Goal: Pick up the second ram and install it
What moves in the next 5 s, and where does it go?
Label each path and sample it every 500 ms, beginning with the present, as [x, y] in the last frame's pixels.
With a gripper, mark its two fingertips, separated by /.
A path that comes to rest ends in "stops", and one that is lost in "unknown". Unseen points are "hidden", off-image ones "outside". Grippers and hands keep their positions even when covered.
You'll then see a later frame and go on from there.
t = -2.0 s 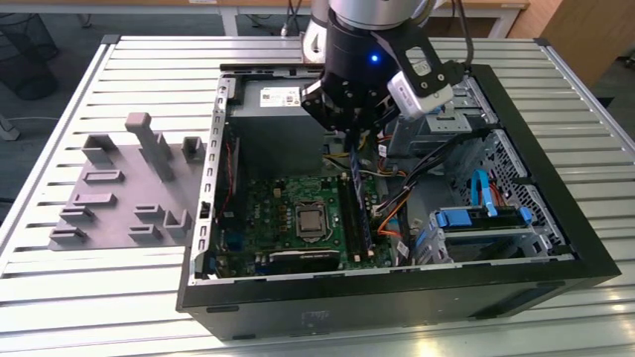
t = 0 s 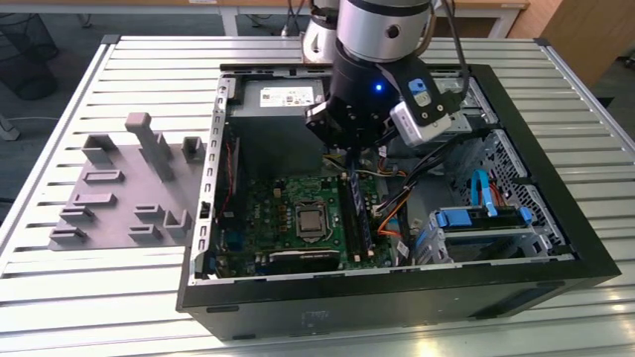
RAM stick: [357, 186] [358, 190] [357, 193] [356, 196] [356, 198] [356, 200] [355, 202] [354, 205] [353, 208] stops
gripper: [350, 167]/[347, 168] [352, 171]/[349, 172] [352, 175]/[349, 175] [351, 179]/[348, 179] [350, 184]/[348, 184] [350, 187]/[347, 187] [350, 187]/[347, 187] [349, 191]/[347, 191] [349, 196]/[346, 196] [348, 199]/[346, 199] [348, 201]/[345, 201]

